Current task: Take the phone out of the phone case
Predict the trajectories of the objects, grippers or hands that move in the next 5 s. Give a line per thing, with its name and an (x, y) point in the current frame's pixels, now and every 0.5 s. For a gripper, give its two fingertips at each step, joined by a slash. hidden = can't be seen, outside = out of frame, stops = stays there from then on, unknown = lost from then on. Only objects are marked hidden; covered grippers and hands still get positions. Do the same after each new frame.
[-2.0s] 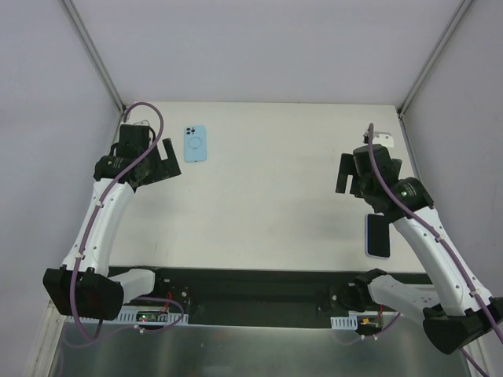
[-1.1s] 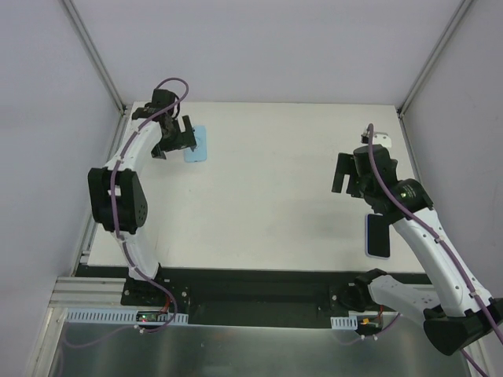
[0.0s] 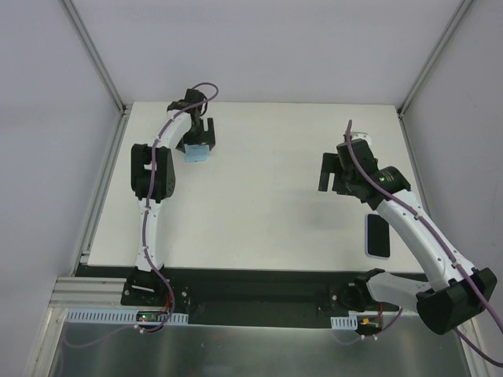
black-screened smartphone: (196, 144) (195, 144) (195, 145) (199, 170) (217, 205) (224, 207) (226, 207) (228, 205) (242, 208) (260, 212) (262, 209)
light blue phone case: (196, 144) (195, 144) (195, 145) (199, 170) (217, 205) (224, 207) (226, 207) (228, 205) (242, 208) (260, 212) (262, 209)
robot's left gripper: (185, 151)/(209, 149) (184, 153)/(208, 151) (187, 154)/(207, 152) (192, 182)/(212, 180) (206, 214)/(228, 212) (212, 215)/(233, 213) (214, 216)/(235, 213) (214, 213)/(234, 210) (212, 205)/(238, 208) (228, 202)/(251, 211) (246, 213)/(266, 221)
robot's right gripper: (324, 183)/(354, 186) (323, 185)/(353, 188) (322, 185)/(352, 189) (316, 191)/(345, 194) (300, 202)/(325, 210) (266, 192)/(283, 210) (230, 194)/(241, 208) (228, 200)/(229, 201) (245, 201)/(247, 202) (265, 208)/(267, 209) (267, 202)/(270, 203)

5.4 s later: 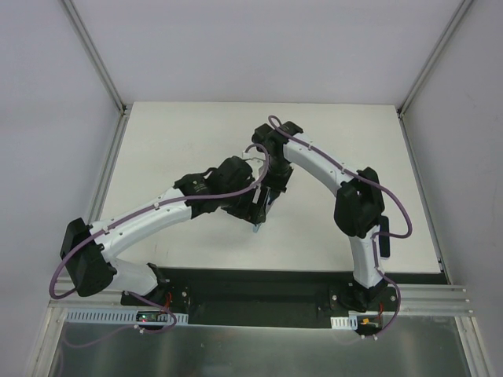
black-screened smartphone: (264, 207) (262, 204) (260, 203) (254, 202) (243, 202) (240, 200) (249, 194) (255, 185) (255, 179) (255, 177) (250, 177)
light blue phone case: (264, 207) (262, 204) (260, 203) (254, 202) (243, 202) (240, 200) (249, 194) (255, 185) (255, 179) (255, 177) (250, 177)
robot's left gripper: (246, 210)/(265, 219) (250, 215)/(264, 223) (250, 212)/(253, 214) (247, 214)/(250, 216) (237, 209)/(240, 210) (230, 208)/(232, 208) (238, 205)/(240, 205) (239, 193)/(240, 193) stops
robot's right gripper: (269, 202)/(271, 203) (263, 200)/(265, 201) (262, 199)/(264, 200) (261, 201)/(265, 203) (254, 186)/(275, 194) (292, 181)/(310, 190) (292, 174)/(305, 179) (283, 174)/(289, 176) (276, 172)/(278, 172) (275, 170)/(275, 170) (271, 168)/(271, 168)

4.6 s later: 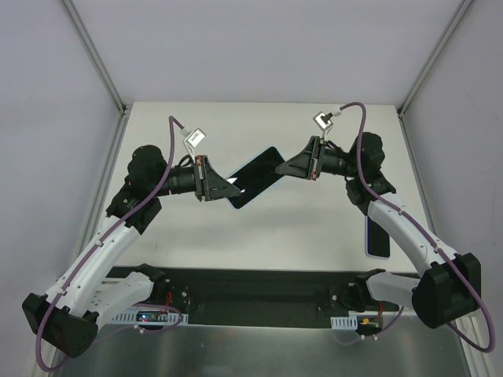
black-screened smartphone: (255, 177) (249, 177) (240, 187) (236, 188) (232, 186) (220, 172) (216, 175) (216, 174) (215, 172) (214, 174) (211, 174)
light blue phone case: (255, 177) (249, 177) (240, 187) (236, 188) (232, 186) (220, 172) (216, 175) (216, 174) (215, 172) (214, 174) (211, 174)
robot's left gripper: (240, 189)/(241, 189) (240, 190)/(241, 190) (244, 191)/(245, 193) (248, 188)/(248, 188) (243, 180)/(243, 179) (227, 165)/(228, 164) (222, 168)/(224, 167) (224, 165)/(225, 164) (221, 165)/(223, 164) (220, 167)/(221, 166) (217, 166)/(218, 165)
robot's right gripper: (274, 170)/(274, 169) (268, 168)/(268, 168) (257, 173)/(257, 173) (251, 175)/(251, 175) (256, 174)/(264, 177) (256, 189)/(275, 193) (233, 196)/(255, 200) (231, 197)/(253, 203) (231, 197)/(254, 203) (230, 199)/(253, 206) (228, 199)/(250, 206)

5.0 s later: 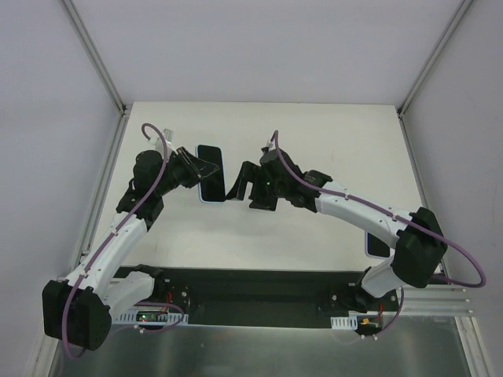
black-screened smartphone: (211, 174) (209, 174) (210, 175) (212, 171) (213, 166) (215, 163) stops
light blue phone case: (211, 174) (209, 174) (210, 175) (212, 171) (213, 166) (215, 163) stops
robot's left gripper: (217, 166)/(218, 165) (215, 167)/(217, 166) (215, 167)/(216, 166) (217, 155)/(219, 154) (219, 156)/(220, 155) (221, 155)/(222, 154) stops
robot's right gripper: (228, 198)/(250, 206) (227, 199)/(248, 207) (228, 199)/(250, 206) (247, 206)/(273, 211) (246, 195)/(272, 201) (234, 190)/(258, 196) (237, 188)/(260, 195) stops

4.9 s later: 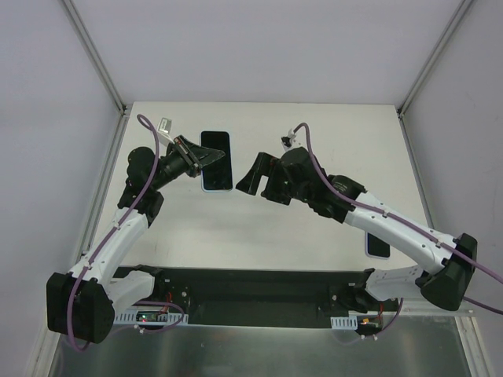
robot's right gripper: (238, 186)/(261, 193) (235, 187)/(259, 194) (234, 188)/(258, 195) (234, 187)/(258, 194) (233, 187)/(256, 194) (228, 186)/(251, 193) (233, 188)/(257, 195) (235, 192)/(259, 198) (232, 190)/(257, 195) stops

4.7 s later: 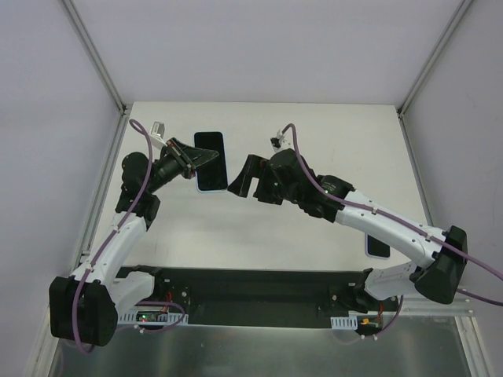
black-screened smartphone: (211, 161) (209, 160) (206, 158) (204, 157) (203, 155) (201, 153) (203, 152) (206, 152) (214, 156) (237, 169) (255, 183)
light blue phone case: (211, 161) (209, 160) (206, 158) (204, 157) (203, 155) (201, 153) (203, 152) (206, 152) (215, 156) (240, 169) (259, 183)
robot's left gripper: (217, 153)/(217, 151) (216, 152)/(216, 151) (214, 151)/(214, 149) (211, 149)/(211, 148) (209, 150)/(209, 149) (209, 145)/(209, 144) (209, 142)/(208, 141) (212, 145)/(212, 143) (221, 156)/(220, 149) (224, 169)/(228, 157) (231, 192)/(245, 180)
robot's right gripper: (230, 188)/(254, 193) (229, 188)/(253, 193) (228, 185)/(252, 191) (225, 184)/(249, 190) (216, 184)/(238, 187) (212, 176)/(225, 181) (207, 172)/(215, 177) (210, 173)/(210, 174) (216, 176)/(217, 176) (240, 186)/(241, 186) (269, 204)/(271, 204)

